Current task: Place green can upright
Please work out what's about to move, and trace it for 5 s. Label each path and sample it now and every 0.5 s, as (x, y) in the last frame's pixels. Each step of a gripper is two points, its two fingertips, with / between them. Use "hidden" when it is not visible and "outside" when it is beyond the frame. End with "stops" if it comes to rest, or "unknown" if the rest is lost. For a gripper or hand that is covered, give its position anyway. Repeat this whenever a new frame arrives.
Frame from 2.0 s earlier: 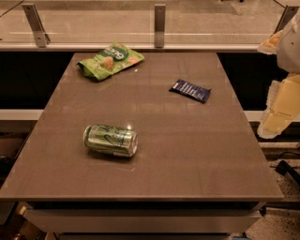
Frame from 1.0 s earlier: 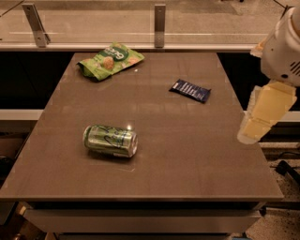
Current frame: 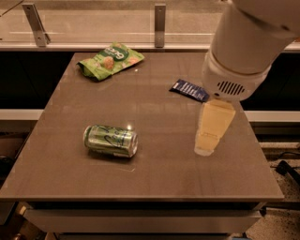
robot gripper: (203, 152)/(215, 62) (186, 157)/(197, 68) (172, 159)/(184, 72) (156, 161)/(170, 77) (142, 172)/(157, 88) (128, 180)/(143, 96) (117, 181)/(130, 99) (112, 179)/(123, 99) (111, 177)/(120, 99) (106, 176)/(117, 100) (99, 175)/(113, 100)

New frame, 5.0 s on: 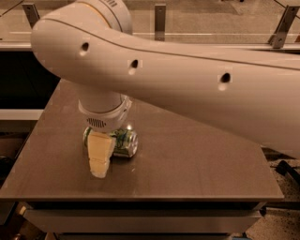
green soda can: (111, 141) (111, 141) (111, 140) (111, 139) (110, 138) (112, 120) (114, 101) (110, 96) (102, 101) (103, 108) (103, 115)
robot gripper: (99, 175)/(113, 100) (106, 161)/(113, 118) (109, 153)/(114, 127) (109, 152)/(114, 126) (109, 151)/(114, 125) (112, 133)/(116, 107) (115, 114)/(119, 90) (112, 109)/(116, 86) (106, 114)/(112, 91) (105, 121)/(111, 98) (103, 128)/(110, 106)

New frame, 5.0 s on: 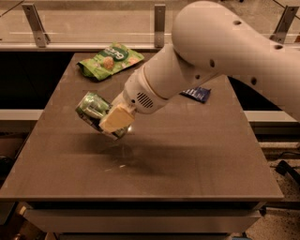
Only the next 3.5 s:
green soda can: (103, 115) (102, 111) (101, 106) (102, 104) (107, 108) (110, 110) stops
robot gripper: (103, 128)/(110, 106) (102, 123)/(110, 103) (101, 118)/(109, 99) (102, 117)/(110, 98) (106, 121)/(114, 102) (109, 124)/(116, 105) stops

